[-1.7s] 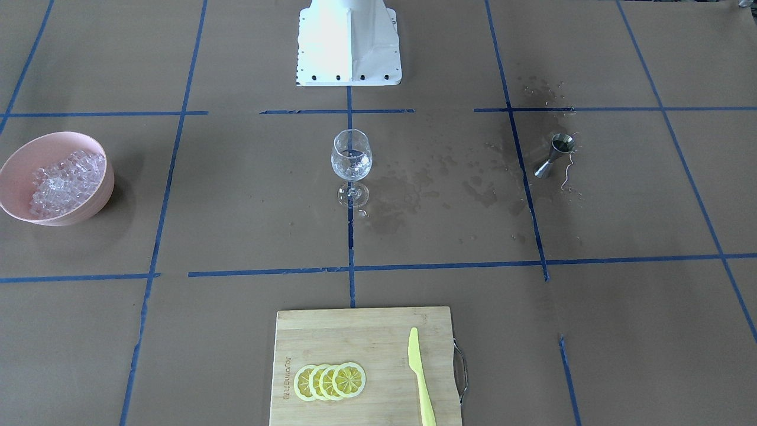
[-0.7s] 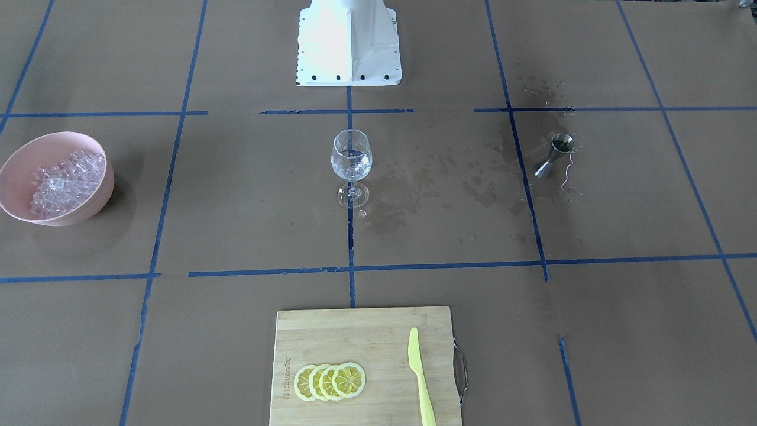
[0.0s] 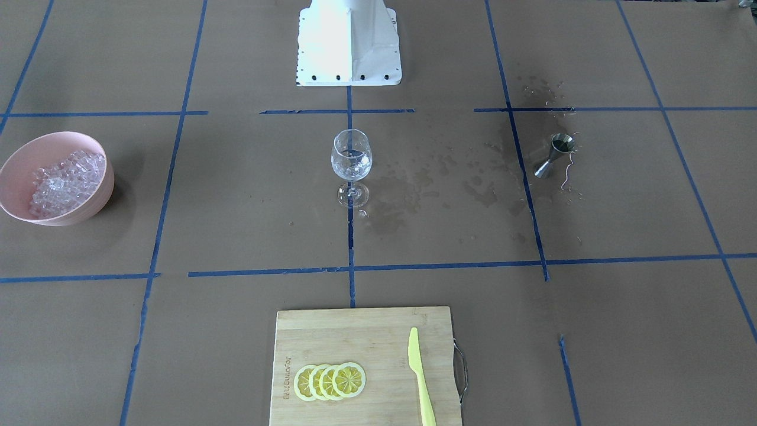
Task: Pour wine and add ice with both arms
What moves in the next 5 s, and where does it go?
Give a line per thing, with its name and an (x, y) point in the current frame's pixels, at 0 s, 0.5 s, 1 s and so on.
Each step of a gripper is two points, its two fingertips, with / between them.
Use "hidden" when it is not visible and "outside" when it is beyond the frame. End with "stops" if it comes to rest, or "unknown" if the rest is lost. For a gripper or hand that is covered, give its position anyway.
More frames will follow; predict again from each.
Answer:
robot's left gripper: outside outside outside/(734, 121) (695, 163)/(649, 136) (642, 164)/(598, 142) (600, 159)/(557, 144) (583, 151)/(542, 141) (584, 153)/(544, 145) (576, 157)/(537, 150) (570, 162)/(535, 156) (567, 164)/(538, 159)

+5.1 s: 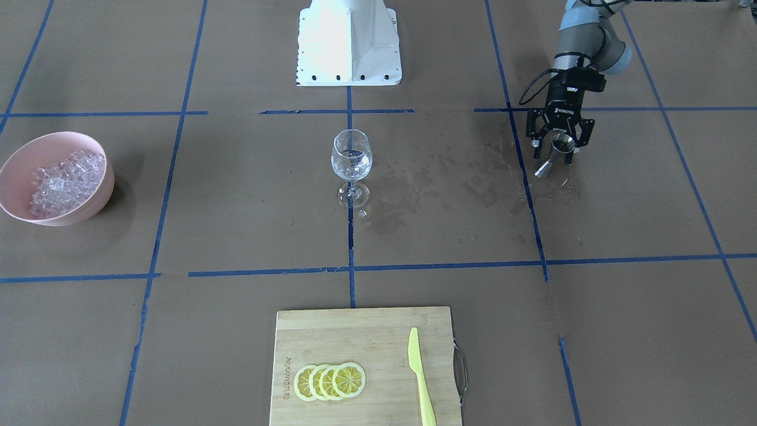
steel jigger: (554, 155) (554, 155) (554, 155) (554, 155) (554, 154) (555, 148) (555, 142) (542, 134) (505, 124) (469, 114) (436, 114)
robot's left gripper: (567, 164)/(538, 159) (567, 164)/(538, 159) (566, 164)/(537, 159) (561, 164)/(538, 160) (554, 165)/(544, 163) (553, 164)/(544, 162) (557, 157)/(548, 155) (549, 142)/(539, 139) (498, 114)/(490, 110) (467, 126)/(461, 119) (431, 132)/(426, 125)

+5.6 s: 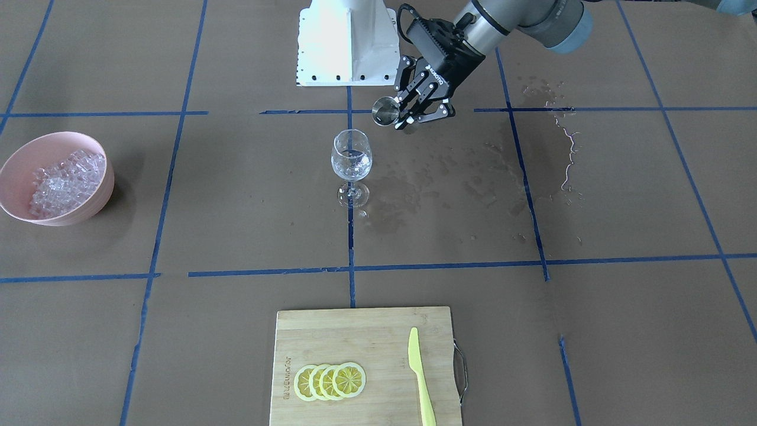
steel jigger: (394, 114) (388, 115) (382, 117) (377, 114) (373, 110) (373, 109) (374, 107) (373, 104) (372, 100) (372, 103) (372, 108)
robot's left gripper: (398, 129)/(391, 121) (389, 131)/(382, 123) (388, 132)/(381, 125) (386, 130)/(379, 123) (379, 121)/(373, 114) (380, 118)/(374, 111) (382, 118)/(375, 112) (384, 118)/(377, 111) (383, 110)/(376, 104) (381, 110)/(374, 104) (384, 116)/(377, 110)

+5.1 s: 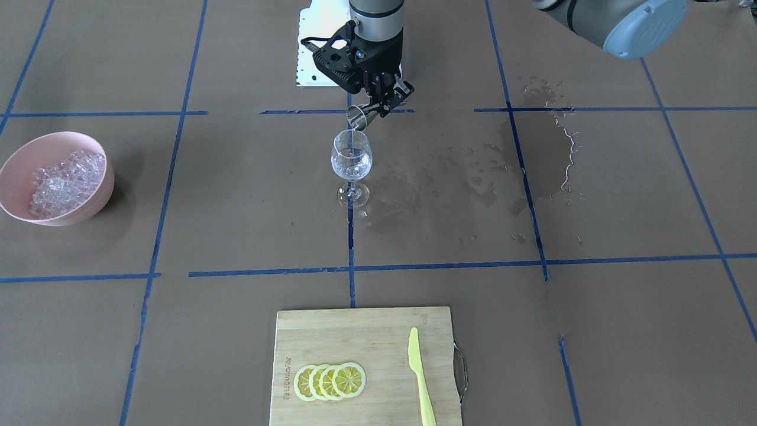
steel jigger: (373, 109) (371, 108) (370, 107) (369, 107) (390, 111) (421, 118) (472, 129) (523, 140) (567, 156) (574, 159) (568, 159)
robot's left gripper: (385, 116)/(378, 110) (384, 111)/(376, 106) (380, 112)/(373, 107) (382, 113)/(374, 108) (397, 111)/(389, 106) (430, 129)/(422, 123) (472, 141)/(463, 136) (524, 153)/(514, 148) (575, 169)/(564, 165) (567, 170)/(557, 167) (567, 168)/(557, 166)

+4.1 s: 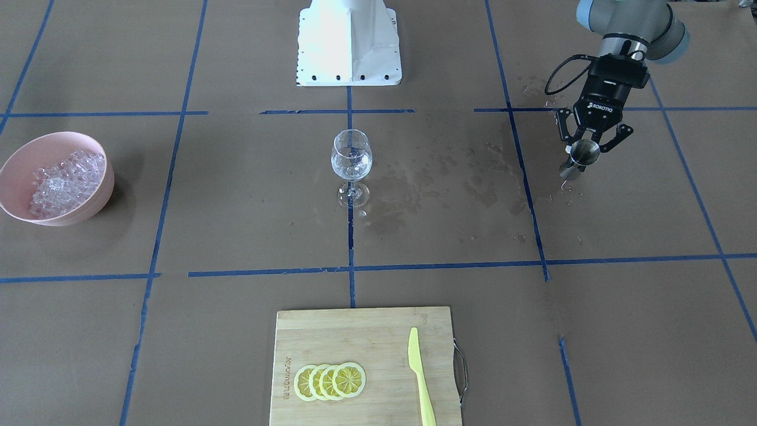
steel jigger: (578, 160) (572, 159) (566, 159) (560, 161) (555, 162) (553, 163) stops
robot's left gripper: (579, 171)/(568, 168) (565, 169)/(556, 166) (566, 169)/(557, 167) (557, 171)/(548, 169) (554, 172)/(545, 171) (551, 173)/(542, 171) (550, 173)/(541, 171) (562, 171)/(529, 163) (570, 167)/(532, 158) (573, 160)/(535, 150) (577, 148)/(536, 134)

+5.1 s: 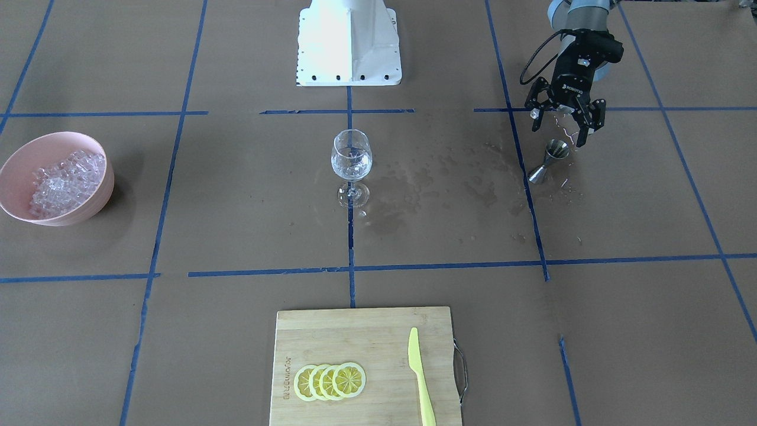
robot's left gripper: (579, 145)/(537, 131) (600, 156)/(553, 142) (642, 199)/(587, 185) (741, 241)/(675, 219) outside outside outside outside stops
robot's right gripper: outside outside outside outside outside outside outside outside outside outside (52, 177)/(1, 184)

